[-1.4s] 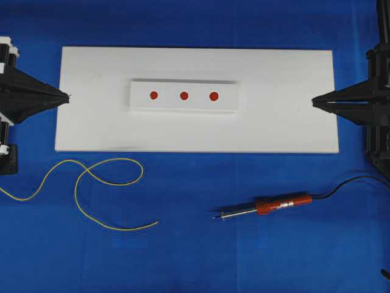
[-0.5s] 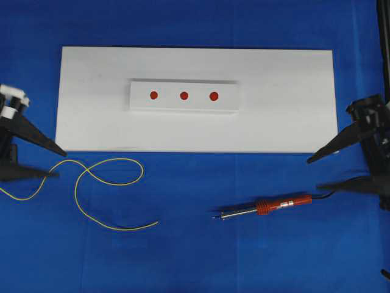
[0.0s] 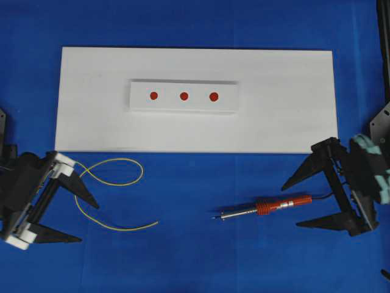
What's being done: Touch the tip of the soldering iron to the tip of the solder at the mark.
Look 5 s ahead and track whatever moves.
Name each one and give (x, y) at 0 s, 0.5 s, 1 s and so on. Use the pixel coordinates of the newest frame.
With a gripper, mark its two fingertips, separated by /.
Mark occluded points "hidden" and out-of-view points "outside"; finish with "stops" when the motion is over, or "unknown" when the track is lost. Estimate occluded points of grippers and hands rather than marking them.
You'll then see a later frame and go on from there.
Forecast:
red-handled soldering iron: (264, 208) (263, 207) (263, 206) (263, 205) (268, 185) (274, 164) (259, 120) (249, 102) (245, 100) (240, 97) (232, 94)
yellow solder wire: (84, 190) (85, 190) (85, 189) (86, 189) (84, 178) (82, 168) (79, 149) (78, 141) stops
robot's left gripper: (97, 205)/(74, 244) (113, 214)/(94, 248) (121, 216)/(107, 243) (119, 227)/(117, 230) (116, 226)/(114, 230) (110, 184)/(109, 189) (113, 124)/(113, 128) (114, 113)/(114, 117) (124, 106)/(125, 109) (127, 106)/(128, 109) (128, 110)/(128, 113)
robot's right gripper: (305, 231)/(287, 187) (291, 225)/(280, 186) (285, 231)/(277, 194) (276, 211)/(276, 206) (280, 206)/(279, 201) (288, 173)/(287, 168) (270, 112)/(270, 106) (260, 110)/(261, 104) (256, 107)/(256, 102) (250, 105)/(251, 100) (249, 102)/(250, 97)

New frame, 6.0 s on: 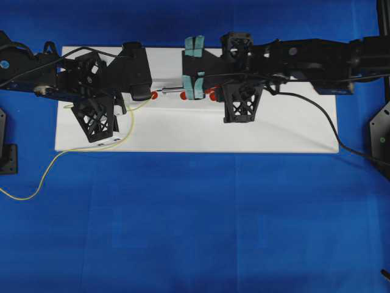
red-handled soldering iron: (207, 90) (206, 91) (206, 92) (205, 92) (205, 92) (205, 92) (205, 92) (209, 85) (219, 80) (232, 76) (240, 74)
yellow solder wire: (80, 139) (80, 139) (80, 139) (80, 139) (80, 139) (80, 139) (77, 140) (73, 140) (70, 141) (74, 141) (86, 140)
robot's left gripper: (127, 111)/(128, 114) (127, 111)/(128, 115) (127, 111)/(128, 115) (127, 111)/(128, 115) (127, 111)/(128, 115) (127, 111)/(128, 115) (119, 109)/(119, 113) (100, 109)/(100, 113) (96, 109)/(96, 113) (106, 108)/(106, 112) (149, 110)/(150, 114)
robot's right gripper: (213, 95)/(214, 90) (212, 96)/(213, 92) (212, 97)/(213, 92) (213, 97)/(213, 92) (212, 97)/(213, 92) (212, 97)/(213, 92) (212, 97)/(213, 92) (212, 97)/(213, 92) (235, 87)/(235, 82) (242, 85)/(242, 79) (251, 82)/(251, 76)

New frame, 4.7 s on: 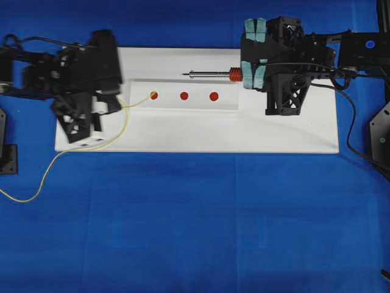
red-handled soldering iron: (236, 74) (242, 74) (241, 77) (241, 80) (240, 84) (238, 88) (237, 93) stops
yellow solder wire: (77, 140) (91, 139) stops
robot's left gripper: (122, 107)/(123, 111) (157, 109)/(158, 113) (160, 109)/(161, 112) (160, 111)/(161, 115) stops
robot's right gripper: (247, 82)/(247, 77) (252, 82)/(253, 77) (253, 84)/(253, 78) (251, 86)/(252, 81) (244, 97)/(245, 92) (242, 99)/(243, 94) stops

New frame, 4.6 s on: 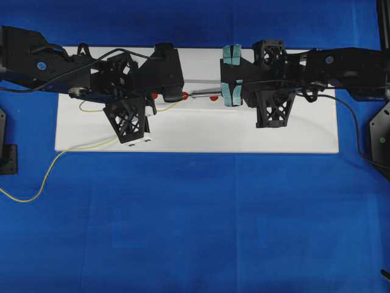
red-handled soldering iron: (236, 93) (236, 93) (236, 93) (236, 93) (252, 82) (264, 77) (273, 77) (277, 79) (280, 82) (272, 90) (266, 95)
yellow solder wire: (91, 140) (90, 140) (88, 141) (86, 142) (85, 142) (87, 142) (97, 140) (104, 139) stops
robot's left gripper: (158, 111)/(159, 115) (158, 111)/(159, 115) (159, 111)/(159, 114) (142, 112)/(143, 116) (139, 113)/(140, 117) (139, 112)/(139, 116) (173, 113)/(173, 117) (191, 112)/(192, 115) stops
robot's right gripper: (243, 100)/(244, 95) (243, 100)/(244, 95) (244, 100)/(244, 95) (243, 100)/(244, 95) (252, 87)/(253, 82) (274, 85)/(275, 80) (283, 85)/(284, 79) (287, 87)/(288, 82) (288, 90)/(289, 85) (278, 98)/(279, 93) (275, 103)/(276, 98)

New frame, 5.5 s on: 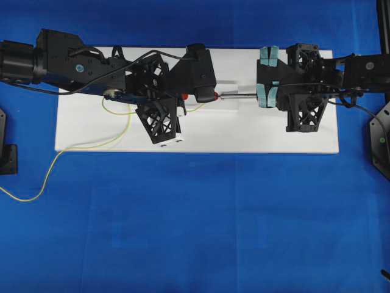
red-handled soldering iron: (263, 96) (263, 96) (263, 96) (263, 96) (263, 96) (263, 94) (279, 84) (286, 124) (273, 185) (256, 211) (250, 217)
yellow solder wire: (105, 139) (105, 139) (105, 139) (105, 139) (103, 138) (96, 138) (92, 137) (88, 150) (86, 175) (85, 192) (84, 190)
robot's left gripper: (189, 112)/(189, 115) (189, 112)/(190, 115) (189, 112)/(189, 116) (189, 112)/(189, 116) (189, 112)/(189, 115) (162, 106)/(162, 110) (153, 105)/(154, 108) (145, 118)/(145, 122) (119, 208)/(118, 212) (125, 224)/(124, 228) (125, 223)/(124, 227)
robot's right gripper: (273, 103)/(274, 98) (273, 103)/(273, 99) (273, 103)/(273, 98) (273, 103)/(273, 98) (273, 103)/(273, 98) (272, 103)/(273, 98) (288, 92)/(289, 86) (293, 114)/(293, 109) (288, 197)/(287, 191) (265, 216)/(264, 211) (260, 223)/(259, 217)

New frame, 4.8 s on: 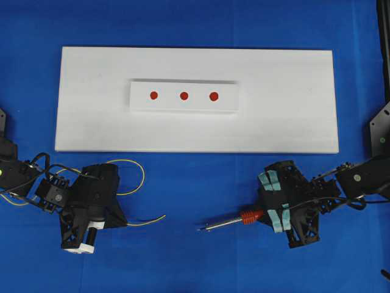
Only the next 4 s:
robot's left gripper: (126, 224)/(125, 228) (128, 208)/(120, 245) (120, 185)/(109, 226) (96, 105)/(88, 153) (53, 78)/(52, 123) (49, 87)/(48, 130) stops
robot's right gripper: (261, 222)/(260, 217) (262, 234)/(257, 208) (274, 229)/(264, 186) (311, 134)/(311, 84) (329, 115)/(334, 70) (315, 130)/(317, 90) stops

